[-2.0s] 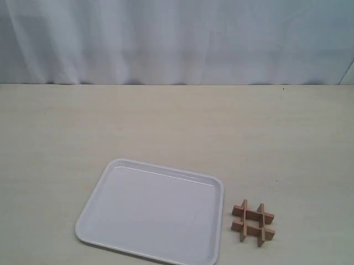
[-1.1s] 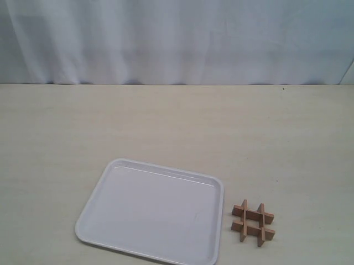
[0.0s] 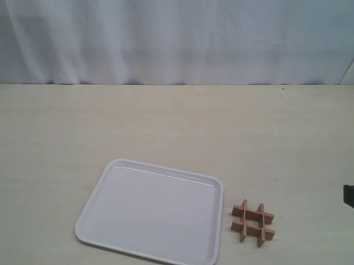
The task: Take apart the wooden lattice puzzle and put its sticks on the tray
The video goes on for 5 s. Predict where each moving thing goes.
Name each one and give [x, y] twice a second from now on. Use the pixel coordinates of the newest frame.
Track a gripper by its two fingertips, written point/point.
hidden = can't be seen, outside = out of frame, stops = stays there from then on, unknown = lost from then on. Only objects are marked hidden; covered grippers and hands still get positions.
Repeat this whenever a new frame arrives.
notched wooden stick: [262, 225] [262, 225] [262, 225] [262, 225] [262, 225] [262, 225] [262, 225] [262, 225] [261, 224] [258, 222] [259, 213]
robot's right gripper: outside [324, 193]/[327, 192] [302, 224]/[312, 221] [262, 255]/[282, 248] [256, 241]/[276, 235] [249, 233]/[270, 229] [252, 254]/[272, 249] [255, 241]/[276, 239] [262, 247]/[269, 247] [262, 244]/[266, 244] [263, 234]/[266, 234]

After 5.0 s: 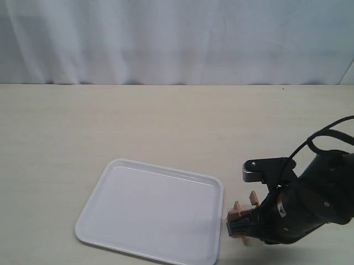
notched wooden stick: [259, 213] [251, 184] [170, 168] [118, 182] [115, 199] [116, 208] stops
robot's right gripper: [263, 234]/[266, 234] [263, 210]/[267, 209] [181, 179]/[184, 177] [124, 203]/[128, 201] [117, 214]/[137, 202] [148, 184]/[170, 164] [264, 198]/[288, 181] [296, 192]/[326, 185] [265, 210]/[290, 205] [236, 250]/[256, 237] [237, 251]/[257, 239]

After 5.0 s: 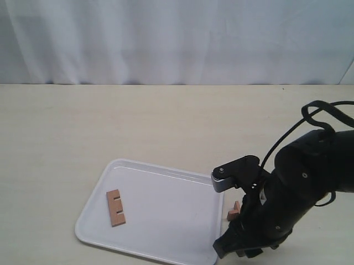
notched wooden stick: [242, 222] [242, 222] [241, 222] [241, 221] [239, 218] [237, 212] [227, 197] [175, 194] [123, 192] [129, 193] [133, 194]
notched wooden stick: [247, 213] [247, 213] [246, 212] [246, 211] [244, 209] [241, 209] hidden hidden [238, 210] stops
robot's right gripper: [237, 251]/[257, 239] [235, 256]/[256, 245] [235, 248]/[255, 239] [231, 243]/[251, 235] [243, 232]/[246, 231] [242, 226]/[245, 224] [242, 210]/[246, 208] [204, 185]/[207, 184] [132, 207]/[135, 205] [135, 203]/[144, 198] [159, 186]/[180, 170]

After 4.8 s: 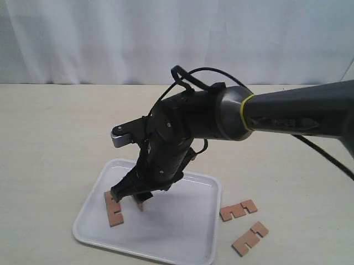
notched wooden stick: [238, 210] [238, 210] [238, 210] [238, 210] [238, 210] [238, 210] [238, 210] [238, 210] [239, 209] [231, 182] [171, 175]
robot's right gripper: [136, 200]/[158, 187] [213, 188]/[233, 169] [254, 207]/[266, 184] [256, 211]/[264, 188] [247, 213]/[245, 189] [249, 216]/[242, 192] [257, 217]/[249, 193] [252, 215]/[245, 191] [253, 214]/[249, 200] [246, 183]/[244, 168] [173, 186]/[178, 173]

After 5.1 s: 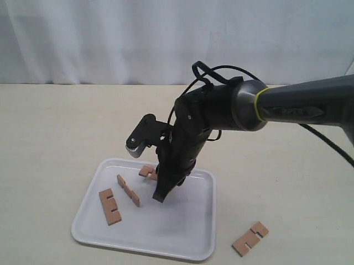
notched wooden stick: [250, 239] [250, 239] [250, 239] [250, 239] [250, 239] [250, 239] [250, 239] [250, 239] [241, 234] [196, 215] [170, 206]
robot's right gripper: [165, 185]/[171, 173] [158, 187]/[169, 169] [188, 178]/[198, 155] [261, 196]/[260, 169] [253, 214]/[248, 186] [258, 254]/[243, 225] [251, 262]/[236, 233] [248, 259]/[235, 234] [243, 250]/[236, 233] [192, 192]/[192, 175] [154, 212]/[157, 197]

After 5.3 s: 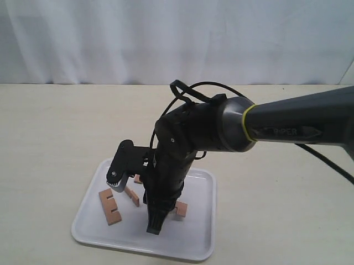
robot's right gripper: [154, 211]/[158, 196] [144, 197]/[155, 172] [194, 167]/[196, 166] [320, 149]/[323, 148] outside outside outside outside outside outside outside

